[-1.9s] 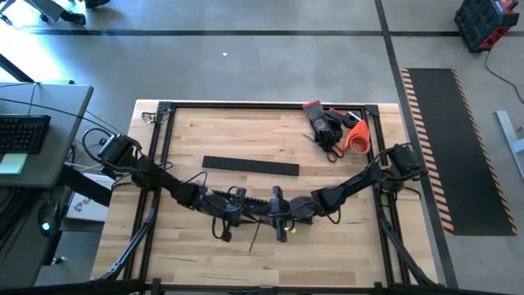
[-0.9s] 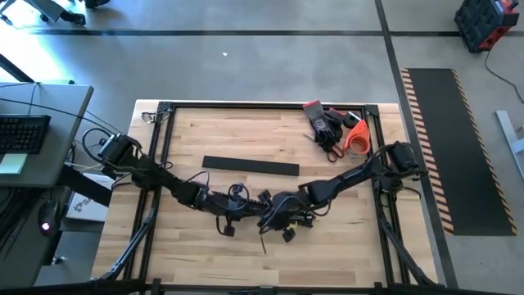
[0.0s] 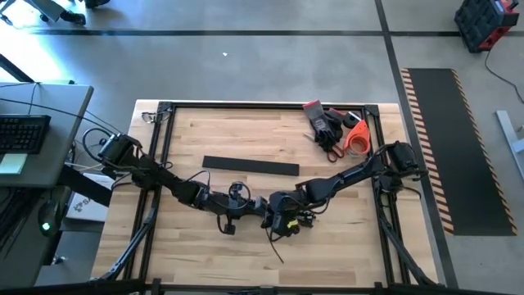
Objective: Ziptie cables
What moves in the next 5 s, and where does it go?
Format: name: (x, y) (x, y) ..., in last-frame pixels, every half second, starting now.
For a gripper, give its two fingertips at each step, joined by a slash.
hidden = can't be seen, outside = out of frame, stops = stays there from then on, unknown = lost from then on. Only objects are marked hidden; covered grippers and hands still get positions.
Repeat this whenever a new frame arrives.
slotted black cable duct: (261, 210) (262, 210) (260, 211) (260, 211) (265, 211) (252, 202) (251, 202) (251, 202) (255, 197) (261, 194) (261, 194)
cable bundle: (264, 209) (264, 209) (261, 210) (261, 211) (267, 211) (255, 200) (255, 201) (255, 202) (259, 197) (264, 193) (264, 193)
black zip tie: (270, 241) (262, 247) (259, 248) (258, 249) (260, 250) (250, 245) (245, 245) (241, 246) (255, 223) stops
robot's left gripper: (255, 211)/(254, 212) (254, 210)/(254, 211) (248, 211)/(248, 212) (247, 213)/(247, 214) (258, 213)/(258, 213) (243, 204)/(243, 205) (241, 205)/(241, 206) stops
robot's right gripper: (262, 227)/(262, 227) (260, 232)/(260, 232) (258, 234)/(258, 234) (258, 236)/(258, 236) (262, 238)/(262, 238) (253, 237)/(253, 237) (248, 235)/(248, 235) (245, 232)/(245, 232) (251, 213)/(251, 213) (261, 205)/(261, 205) (263, 211)/(263, 211)

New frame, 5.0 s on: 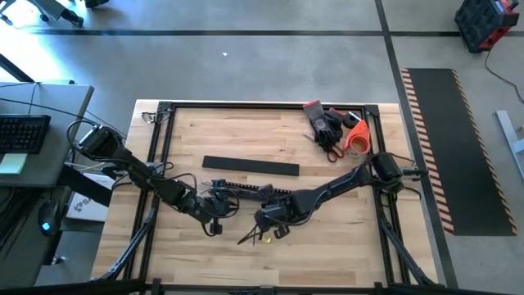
flat black duct cover: (251, 166) (251, 166) (251, 166) (251, 166) (251, 166) (253, 165) (255, 171) (259, 182) (262, 193) stops
robot's left gripper: (239, 207)/(239, 207) (241, 207)/(240, 209) (242, 195)/(242, 197) (228, 176)/(228, 179) (219, 182)/(220, 184) (219, 181)/(220, 183) (219, 180)/(220, 182) (215, 169)/(215, 172) (214, 174)/(214, 174) (213, 178)/(213, 178) (214, 180)/(214, 180)
robot's right gripper: (263, 211)/(263, 211) (274, 214)/(270, 205) (263, 167)/(264, 159) (238, 168)/(237, 153) (231, 172)/(231, 157) (238, 173)/(239, 164) (242, 167)/(244, 157) (241, 172)/(244, 162) (239, 194)/(242, 183) stops

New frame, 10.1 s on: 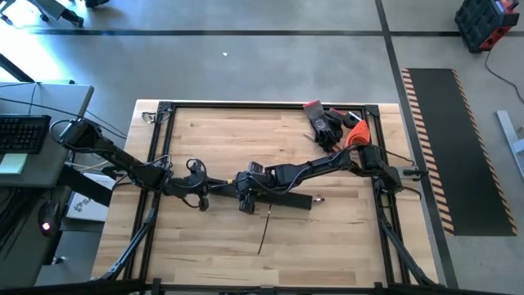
robot's left gripper: (223, 184)/(223, 184) (222, 183)/(222, 183) (222, 184)/(222, 184) (221, 184)/(221, 184) (222, 184)/(222, 184) (228, 186)/(228, 186) (230, 186)/(230, 186) (231, 187)/(231, 187) (231, 187)/(231, 187) (242, 191)/(242, 191) (249, 192)/(249, 192)
robot's right gripper: (237, 195)/(240, 185) (238, 195)/(240, 185) (238, 196)/(241, 185) (239, 196)/(242, 185) (239, 198)/(242, 188) (239, 198)/(242, 188) (239, 198)/(242, 187) (238, 200)/(242, 185) (271, 206)/(275, 190) (272, 214)/(275, 198) (266, 205)/(267, 188)

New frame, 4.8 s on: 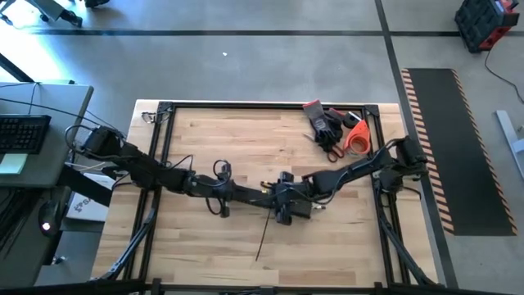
robot's left gripper: (248, 192)/(248, 192) (249, 192)/(249, 192) (250, 189)/(250, 189) (255, 190)/(255, 190) (255, 192)/(255, 192) (266, 202)/(266, 202) stops
robot's right gripper: (270, 211)/(271, 196) (262, 207)/(263, 190) (268, 209)/(269, 188) (271, 211)/(270, 191) (271, 212)/(271, 193) (270, 209)/(271, 194) (270, 208)/(271, 196) (270, 209)/(271, 197) (273, 212)/(273, 193) (285, 205)/(289, 192) (288, 202)/(289, 202)

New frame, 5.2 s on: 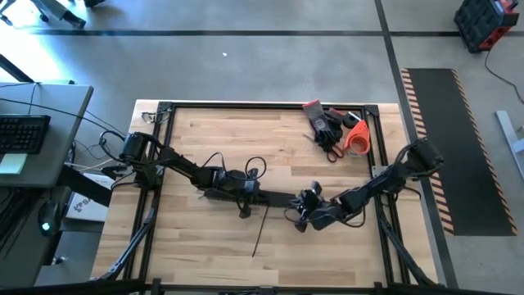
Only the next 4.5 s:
flat black duct cover: (257, 197) (258, 196) (260, 196) (262, 195) (264, 193) (264, 192) (264, 185) (263, 179) (265, 166) (265, 165)
slotted black cable duct: (257, 199) (258, 198) (260, 197) (262, 197) (264, 195) (264, 193) (264, 187) (263, 180) (265, 167) (265, 167)
cable bundle: (260, 198) (262, 197) (263, 196) (265, 196) (268, 194) (268, 193) (266, 186) (265, 179) (267, 167) (267, 167)
black zip tie: (262, 228) (264, 227) (267, 226) (272, 225) (265, 220) (264, 218) (263, 210) (262, 202) (261, 189) (261, 189)
robot's left gripper: (266, 199)/(266, 199) (269, 198)/(269, 198) (245, 183)/(245, 183) (203, 194)/(203, 194) (216, 189)/(216, 189) (205, 182)/(205, 182) (224, 194)/(224, 194) (228, 178)/(228, 178) (231, 159)/(231, 159) (199, 144)/(199, 144)
robot's right gripper: (290, 202)/(290, 202) (295, 199)/(295, 199) (299, 189)/(299, 189) (329, 189)/(329, 189) (314, 197)/(314, 197) (325, 193)/(325, 193) (296, 201)/(296, 201) (288, 178)/(288, 178) (291, 157)/(291, 157) (319, 158)/(319, 158)

